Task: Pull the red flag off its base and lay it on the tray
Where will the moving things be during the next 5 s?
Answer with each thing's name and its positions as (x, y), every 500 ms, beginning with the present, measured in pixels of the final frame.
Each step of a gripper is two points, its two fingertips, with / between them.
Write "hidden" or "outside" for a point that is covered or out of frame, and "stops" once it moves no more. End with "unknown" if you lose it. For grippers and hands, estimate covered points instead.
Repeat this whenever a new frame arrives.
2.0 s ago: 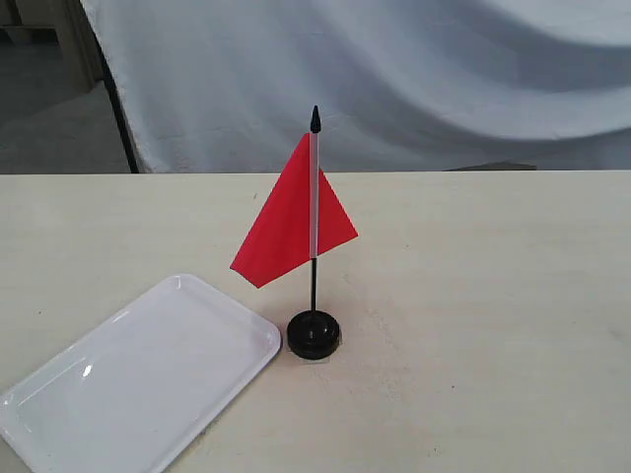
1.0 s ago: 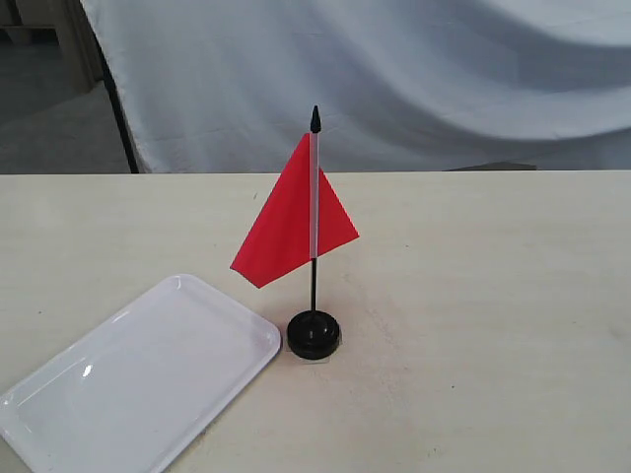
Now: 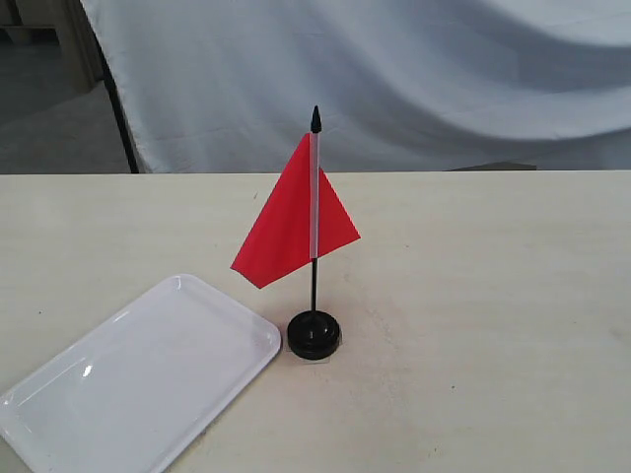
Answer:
red flag on a thin pole: (298, 219) (298, 219) (298, 219) (298, 219) (298, 219) (300, 218) (252, 166) (89, 363) (116, 424) (122, 415) (127, 406)
robot's right gripper: outside (534, 209)/(534, 209) (337, 324)/(338, 323) (316, 341)/(364, 288) (287, 328)/(334, 277) (295, 285)/(311, 269) (254, 252)/(256, 250) (209, 298)/(209, 296) (205, 342)/(204, 340) (217, 348)/(200, 298) (241, 315)/(239, 262)

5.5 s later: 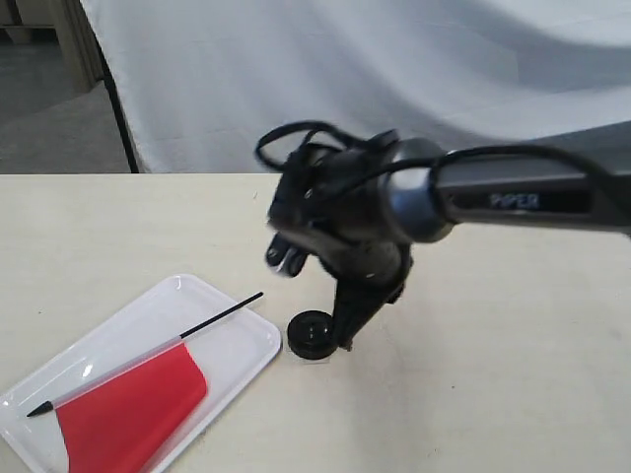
robot's right gripper: (402, 288)/(403, 288) (622, 268)/(622, 268) outside outside outside outside outside outside outside stops

